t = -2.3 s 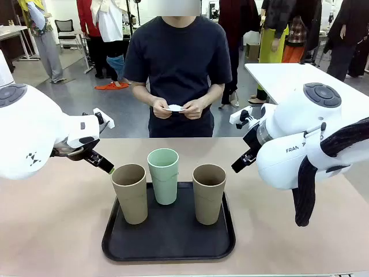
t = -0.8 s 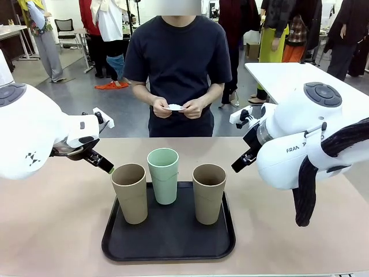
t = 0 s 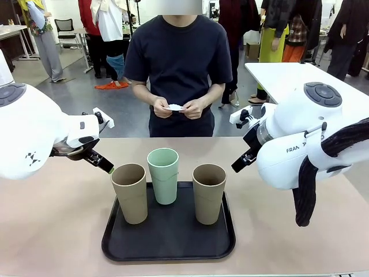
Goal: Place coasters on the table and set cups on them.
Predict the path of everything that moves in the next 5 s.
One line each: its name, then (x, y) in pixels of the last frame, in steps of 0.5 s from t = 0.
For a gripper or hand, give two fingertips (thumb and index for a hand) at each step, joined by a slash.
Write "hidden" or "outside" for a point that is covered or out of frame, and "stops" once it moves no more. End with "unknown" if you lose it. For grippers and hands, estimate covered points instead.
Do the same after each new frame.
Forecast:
white scalloped coaster: (175, 107) (175, 107) (176, 107) (176, 107) (176, 107) (176, 107) (176, 107) (176, 108) (176, 108) (176, 109) (179, 117)
hand on the right: (182, 107)/(179, 111) (183, 106)/(180, 111) (183, 106)/(180, 111) (184, 106)/(180, 111) (184, 106)/(180, 111) (184, 106)/(181, 111) (185, 107)/(181, 111) (185, 107)/(181, 112) (186, 107)/(182, 112) (186, 108)/(182, 112) (188, 116)/(186, 120)
robot's left gripper: (111, 170)/(93, 159) (111, 169)/(93, 156) (103, 149)/(83, 133) (81, 126)/(57, 108) (85, 131)/(62, 113) (91, 132)/(69, 122) (69, 98)/(65, 116) (12, 95)/(19, 123) outside outside outside
robot's right gripper: (254, 156)/(235, 169) (256, 153)/(237, 166) (269, 132)/(247, 146) (281, 120)/(256, 137) (281, 121)/(256, 138) (276, 126)/(253, 136) (286, 121)/(281, 107) (323, 133)/(326, 113) (364, 140)/outside outside outside

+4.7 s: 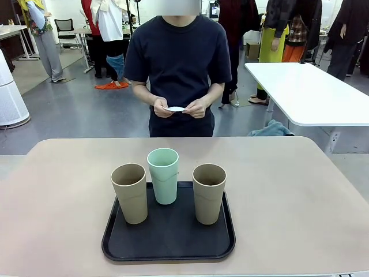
white scalloped coaster: (176, 109) (181, 125) (188, 147) (190, 160) stops
stack of white scalloped coasters: (175, 109) (173, 108) (170, 108) (167, 107) (168, 107) (167, 108) (163, 109) (169, 107) (180, 106) stops
hand on the left: (167, 107)/(173, 112) (166, 107)/(172, 111) (163, 106)/(170, 111) (160, 105)/(167, 110) (161, 106)/(167, 110) (161, 108)/(165, 112) (157, 109)/(162, 113) (163, 107)/(168, 112) (175, 106)/(179, 110) (179, 105)/(183, 109) (178, 104)/(181, 109)
hand on the right: (186, 108)/(183, 112) (191, 124)/(190, 127) (197, 144)/(199, 147) (197, 157)/(201, 157) (189, 136)/(190, 138) (174, 103)/(170, 112) (165, 107)/(166, 112) (172, 106)/(172, 110) (186, 105)/(184, 110) (191, 103)/(189, 107) (187, 102)/(188, 107)
robot's right gripper: outside outside outside outside outside outside outside (362, 119)/(366, 114) (332, 119)/(345, 139) (315, 125)/(327, 149) (307, 123)/(317, 146)

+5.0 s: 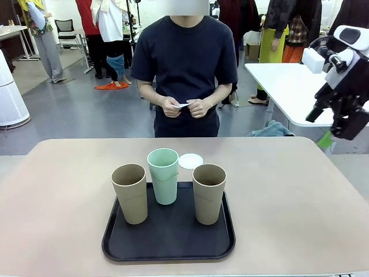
robot's right gripper: (307, 123)/(317, 146) (270, 122)/(276, 145) (255, 143)/(259, 163) (254, 147)/(259, 168) (255, 148)/(259, 168) (245, 156)/(250, 176) (238, 168)/(245, 189) (236, 173)/(242, 193) (236, 175)/(242, 196) (228, 179)/(236, 200) (223, 182)/(230, 202)

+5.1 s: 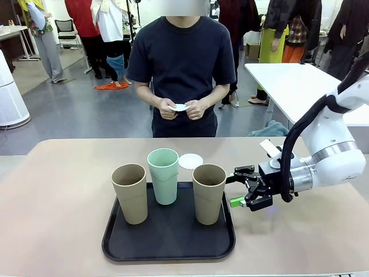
brown plastic cup: (209, 193) (209, 193) (209, 193) (209, 193) (209, 193) (206, 193) (204, 193) (210, 180) (237, 138) (251, 117) (241, 119)
robot's right gripper: (222, 183)/(229, 203) (215, 186)/(223, 206) (212, 187)/(220, 207) (209, 188)/(218, 208) (204, 189)/(213, 209) (197, 189)/(206, 209) (195, 200)/(197, 203) (198, 183)/(206, 201) (228, 134)/(235, 151) (238, 118)/(245, 135) (236, 119)/(243, 136)

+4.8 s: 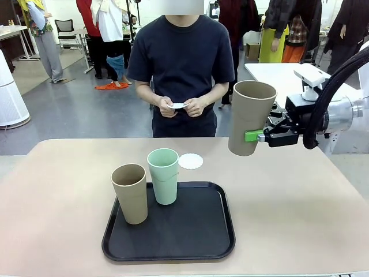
brown plastic cup: (251, 117) (226, 121) (212, 116) (205, 116) (206, 115) (201, 117) (191, 122) (189, 127) (189, 129) (189, 132) (188, 137)
robot's right gripper: (237, 119)/(245, 136) (217, 123)/(222, 137) (200, 117)/(202, 127) (199, 118)/(201, 127) (200, 116)/(202, 125) (196, 116)/(197, 125) (187, 123)/(186, 131) (186, 131)/(185, 139) (186, 131)/(186, 139) (185, 135)/(185, 144) (185, 140)/(185, 149)

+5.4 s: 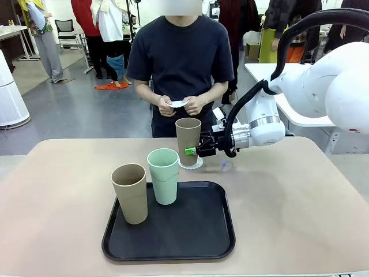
robot's right gripper: (184, 142)/(185, 152) (186, 143)/(186, 152) (187, 144)/(188, 153) (188, 144)/(188, 154) (187, 145)/(188, 155) (188, 146)/(189, 157) (189, 150)/(192, 161) (191, 152)/(193, 163) (197, 152)/(199, 163) (221, 150)/(222, 161) (270, 140)/(263, 151)

